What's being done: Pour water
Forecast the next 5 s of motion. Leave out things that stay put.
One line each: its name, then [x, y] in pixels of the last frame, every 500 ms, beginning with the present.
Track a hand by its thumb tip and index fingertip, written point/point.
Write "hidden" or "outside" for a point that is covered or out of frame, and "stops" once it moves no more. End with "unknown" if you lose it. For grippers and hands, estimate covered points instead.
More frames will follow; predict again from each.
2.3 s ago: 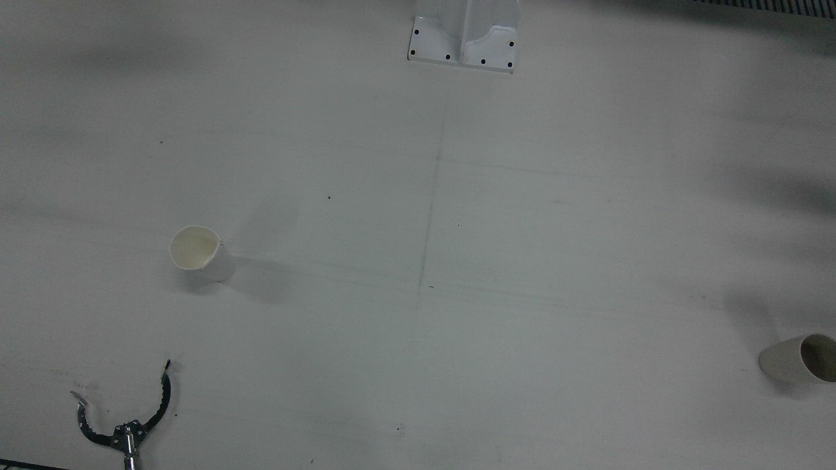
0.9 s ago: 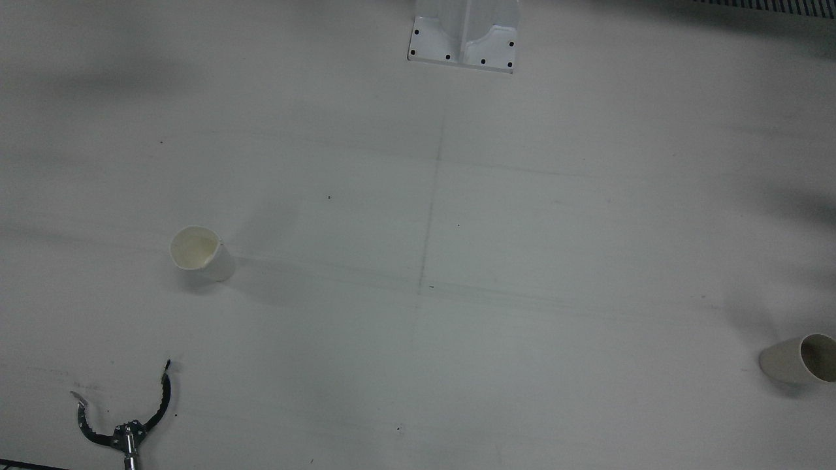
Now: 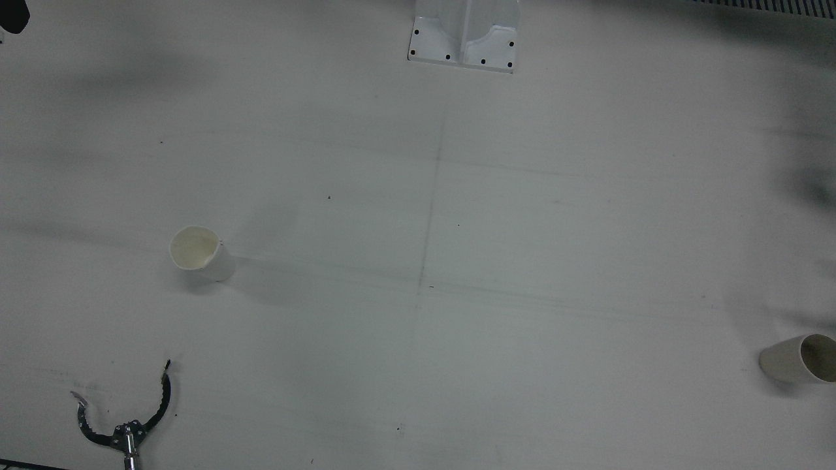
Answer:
beige cup: [799, 359] [799, 359] [799, 359] [799, 358] [799, 358] [799, 357] [799, 357] [801, 357] [813, 358] [825, 359] [833, 360]
left robot hand: outside outside [7, 80]/[0, 190] [11, 84]/[0, 194] [14, 87]/[0, 198] [16, 92]/[0, 203] [16, 98]/[0, 210] [16, 103]/[0, 215] [17, 106]/[0, 219] [18, 110]/[0, 223] [34, 120]/[9, 235]
right robot hand: outside outside [818, 296]/[835, 431] [800, 299]/[835, 436] [783, 303]/[834, 440] [773, 305]/[829, 441] [769, 307]/[821, 441] [770, 311]/[817, 436] [788, 323]/[824, 417] [805, 334]/[831, 399] [818, 342]/[835, 385]

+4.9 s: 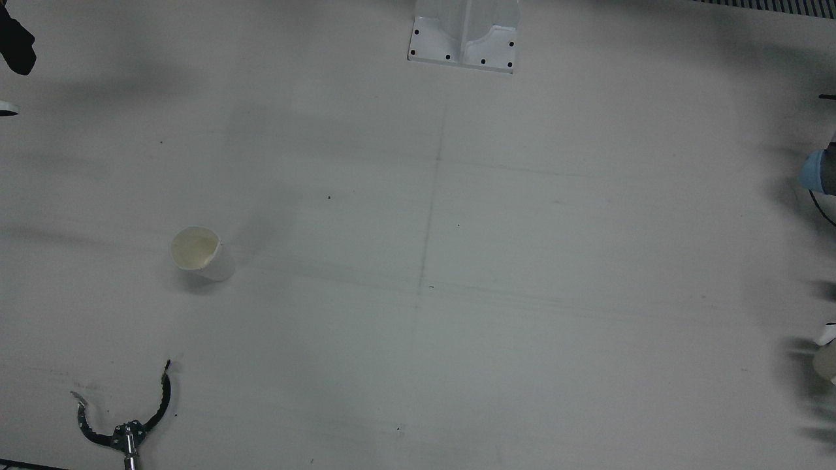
left robot hand: [18, 112]/[0, 226] [77, 141]/[31, 258] [135, 171]/[62, 290] [182, 194]/[89, 314] [186, 197]/[96, 307] [185, 199]/[83, 296] [184, 202]/[71, 284] [188, 207]/[72, 282] [199, 214]/[85, 290] [210, 220]/[98, 297] [218, 225]/[106, 302]

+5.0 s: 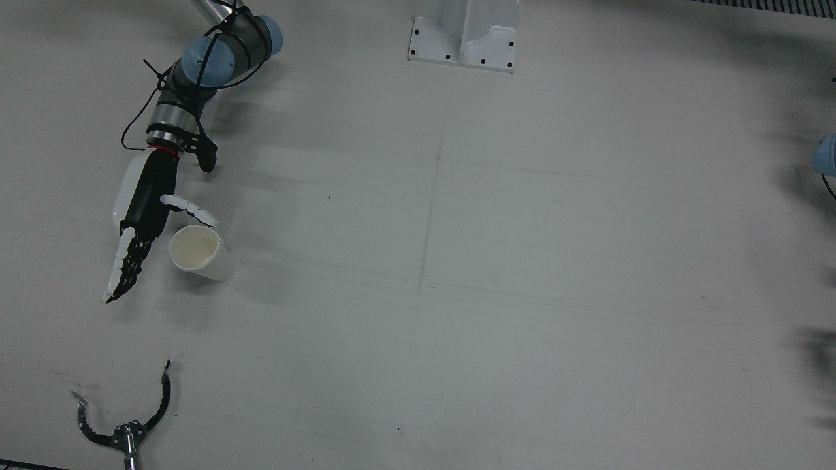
white paper cup: [201, 253] [201, 253] [201, 253] [201, 253] [202, 250] [205, 244] [209, 235] [200, 217] [192, 198] [217, 182] [287, 169]
beige cup: hidden hidden hidden hidden hidden hidden hidden hidden hidden [610, 283] [549, 253]
left robot hand: [218, 225]/[106, 302] [223, 229]/[112, 305] [228, 234]/[119, 309] [232, 237]/[135, 307] [237, 232]/[185, 283] [242, 226]/[209, 266] [248, 221]/[215, 254] [246, 202]/[208, 237] [244, 183]/[201, 221] [263, 165]/[229, 208] [308, 149]/[301, 201]
right robot hand: outside outside outside outside outside outside outside outside outside [593, 255]/[580, 291] [540, 224]/[519, 261]

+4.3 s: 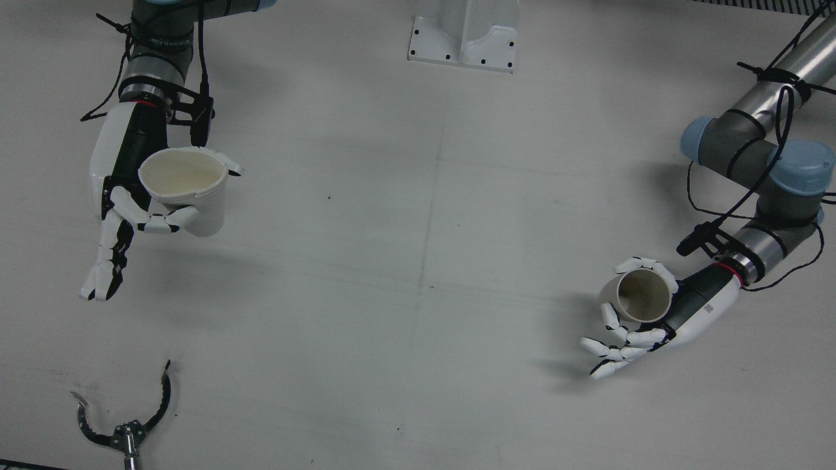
white paper cup: [187, 188] [257, 175] [327, 161] [353, 157] [325, 163] [297, 169] [188, 186] [71, 203] [57, 211] stops
beige cup: [636, 296] [575, 266] [514, 236] [477, 217] [467, 213] [458, 208] [618, 259] [796, 315] hidden [835, 328] [831, 337]
left robot hand: [243, 172]/[197, 211] [289, 156]/[270, 204] [334, 140]/[343, 197] [349, 133]/[366, 197] [325, 138]/[330, 204] [301, 143]/[293, 212] [211, 174]/[184, 223] [114, 207]/[67, 234] [102, 217]/[54, 240] stops
right robot hand: [615, 269]/[606, 304] [563, 238]/[546, 274] [511, 206]/[485, 244] [478, 187]/[448, 224] [469, 182]/[438, 218] [459, 177]/[428, 212] [616, 232]/[602, 269] [790, 293]/[795, 333] outside outside outside

